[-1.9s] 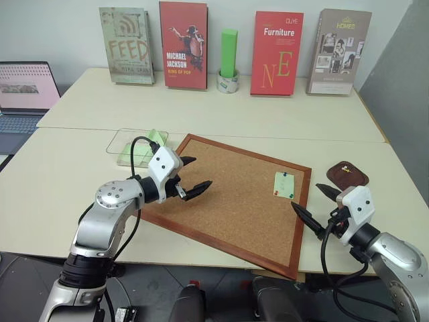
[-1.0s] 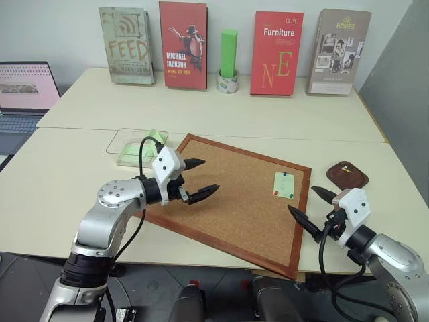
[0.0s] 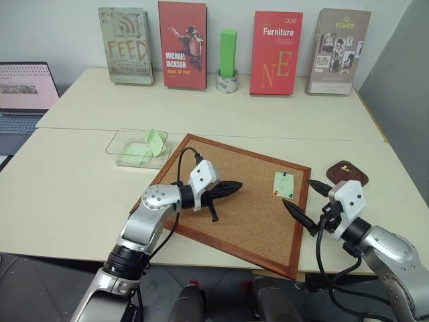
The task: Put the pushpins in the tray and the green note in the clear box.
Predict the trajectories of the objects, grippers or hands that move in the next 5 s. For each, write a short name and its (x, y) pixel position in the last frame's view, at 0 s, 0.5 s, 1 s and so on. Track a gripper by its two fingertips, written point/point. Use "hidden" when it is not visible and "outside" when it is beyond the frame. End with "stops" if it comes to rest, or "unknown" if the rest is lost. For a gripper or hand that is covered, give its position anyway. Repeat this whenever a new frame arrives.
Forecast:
blue pushpin: (284, 174) (285, 174) (284, 175) (284, 175) (296, 175) (317, 176) (338, 178) (342, 176) stops
left gripper: (243, 184)/(242, 185) (244, 192)/(244, 193) stops
right gripper: (282, 199)/(306, 180) (285, 178)/(308, 164) (282, 178)/(301, 166) (282, 175)/(288, 171) (294, 175)/(297, 173) (315, 177)/(318, 175) (336, 179)/(339, 177) (340, 177)/(347, 174) (339, 177)/(355, 170) (310, 187)/(330, 178) (283, 199)/(304, 190)

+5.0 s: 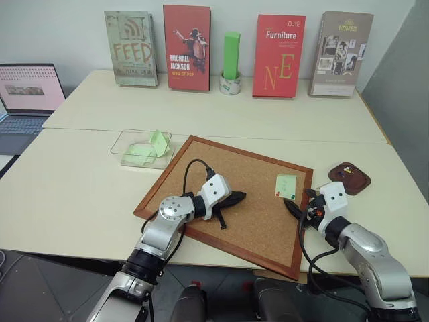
green pushpin: (293, 197) (293, 197) (295, 197) (309, 182) (341, 184) (348, 183) (348, 183) (349, 183) (349, 183) (348, 183) (345, 182)
red pushpin: (278, 194) (278, 194) (279, 195) (278, 195) (278, 194) (278, 194) (278, 194) (278, 194) (278, 194) (278, 191) (277, 182)
right gripper: (283, 199)/(304, 190) (289, 197)/(296, 194) (292, 197)/(296, 195) (307, 182)/(311, 180) (339, 185)/(342, 183) (345, 184)/(349, 181) (338, 176)/(362, 167) (291, 188)/(316, 177) (273, 193)/(292, 185) (276, 190)/(282, 186) (275, 182)/(279, 179)

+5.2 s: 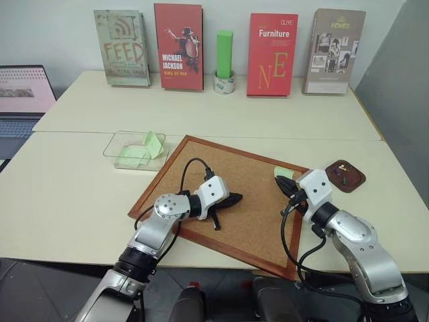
red pushpin: (277, 178) (272, 163) (270, 159) (259, 157) (249, 159) (249, 158) (249, 157) (257, 147) (310, 157) (348, 178) (345, 175)
green note: (284, 175) (278, 158) (275, 153) (259, 154) (251, 159) (253, 164) (255, 169) (256, 172) (252, 172) (249, 172) (249, 169)
left gripper: (243, 195)/(243, 197) (235, 170)/(237, 180) (231, 143)/(243, 170) (243, 138)/(251, 168) (254, 144)/(259, 175) (251, 159)/(257, 174) (253, 170)/(255, 172) (252, 173)/(254, 175) (249, 173)/(251, 175) (247, 173)/(248, 175) (245, 171)/(247, 172)
right gripper: (275, 178)/(278, 176) (270, 164)/(273, 160) (268, 160)/(270, 156) (257, 157)/(258, 154) (247, 159)/(249, 156) (247, 158)/(249, 156) (246, 157)/(248, 154) (255, 147)/(257, 144) (308, 157)/(310, 155) (346, 178)/(349, 176) (341, 176)/(349, 172)

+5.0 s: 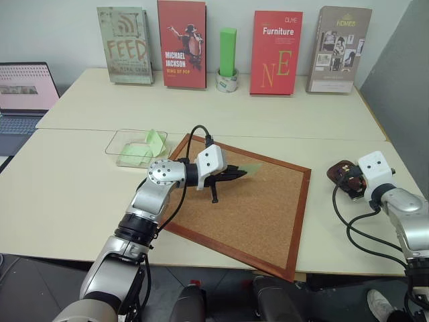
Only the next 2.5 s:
green note: (249, 169) (225, 151) (162, 137) (139, 138) (147, 141) (149, 144)
left gripper: (245, 171)/(247, 172) (223, 155)/(225, 156) (160, 140)/(161, 142) (138, 129)/(143, 135) (149, 112)/(162, 125) (164, 108)/(181, 125)
right gripper: (341, 176)/(349, 172) (295, 148)/(322, 130) (236, 164)/(254, 139) (225, 168)/(241, 142) (231, 165)/(249, 139) (244, 161)/(266, 140)

